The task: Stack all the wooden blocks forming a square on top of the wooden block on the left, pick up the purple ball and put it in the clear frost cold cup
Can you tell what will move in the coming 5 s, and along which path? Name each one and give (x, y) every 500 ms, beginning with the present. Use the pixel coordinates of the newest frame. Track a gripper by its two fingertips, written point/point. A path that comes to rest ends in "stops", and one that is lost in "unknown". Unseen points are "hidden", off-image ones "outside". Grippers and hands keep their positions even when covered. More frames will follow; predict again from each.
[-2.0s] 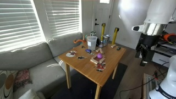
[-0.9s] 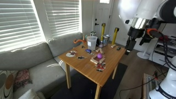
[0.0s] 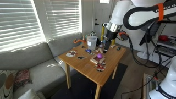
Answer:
gripper: (106, 48)/(104, 52) (105, 49)/(104, 53) (105, 54)/(103, 58) (105, 56)/(102, 61) (105, 58)/(102, 62) (105, 58)/(102, 62) (105, 59)/(102, 62) (107, 57)/(106, 59) (108, 54)/(106, 56) (105, 55)/(101, 59) (105, 58)/(101, 62)

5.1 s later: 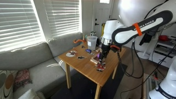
wooden block: (102, 60) (102, 60) (102, 60) (103, 59) (105, 58) (104, 57) (102, 57) (99, 56) (97, 58) (94, 59) (94, 60)
gripper: (105, 58)/(101, 62) (105, 58)/(100, 62) (105, 59)/(100, 63) (104, 59)/(100, 63) (106, 57)/(104, 62) (104, 53)/(105, 59) (100, 52)/(102, 58) (99, 53)/(102, 59) (96, 55)/(101, 60) (92, 57)/(98, 62) (92, 58)/(98, 62)

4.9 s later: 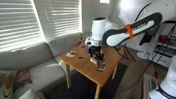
gripper: (92, 58)/(98, 62) (92, 58)/(98, 62) (91, 57)/(98, 60) (91, 57)/(99, 61) (92, 58)/(99, 61) (92, 57)/(100, 61) (92, 55)/(100, 59) (96, 51)/(102, 56) (99, 50)/(104, 55) (99, 50)/(102, 56) (99, 51)/(99, 55)

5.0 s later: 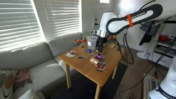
wooden block: (102, 56) (102, 56) (102, 56) (102, 56) (102, 56) (102, 55) (103, 51) (99, 53) (97, 55) (96, 57) (95, 58)
gripper: (99, 51)/(99, 55) (99, 51)/(103, 56) (99, 53)/(106, 57) (99, 53)/(105, 56) (99, 54)/(106, 58) (99, 53)/(105, 57) (100, 50)/(106, 53) (96, 52)/(103, 56) (93, 55)/(100, 59) (93, 57)/(99, 60) (93, 57)/(99, 60)

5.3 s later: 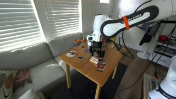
gripper: (93, 57)/(99, 61) (93, 57)/(99, 61) (93, 55)/(100, 60) (95, 51)/(99, 56) (100, 48)/(103, 52) (102, 48)/(104, 52) (104, 46)/(105, 50) (101, 48)/(102, 52) stops

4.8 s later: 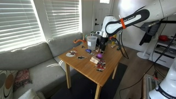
wooden block: (101, 51) (102, 50) (99, 52) (96, 54) (95, 56) stops
gripper: (100, 50)/(102, 53) (101, 48)/(103, 52) (97, 50)/(102, 54) (93, 53)/(99, 57) (92, 54)/(98, 58) (92, 55)/(98, 58) (92, 55)/(98, 59) (92, 55)/(98, 58) (92, 55)/(98, 59) (92, 55)/(99, 59) (92, 54)/(100, 59)

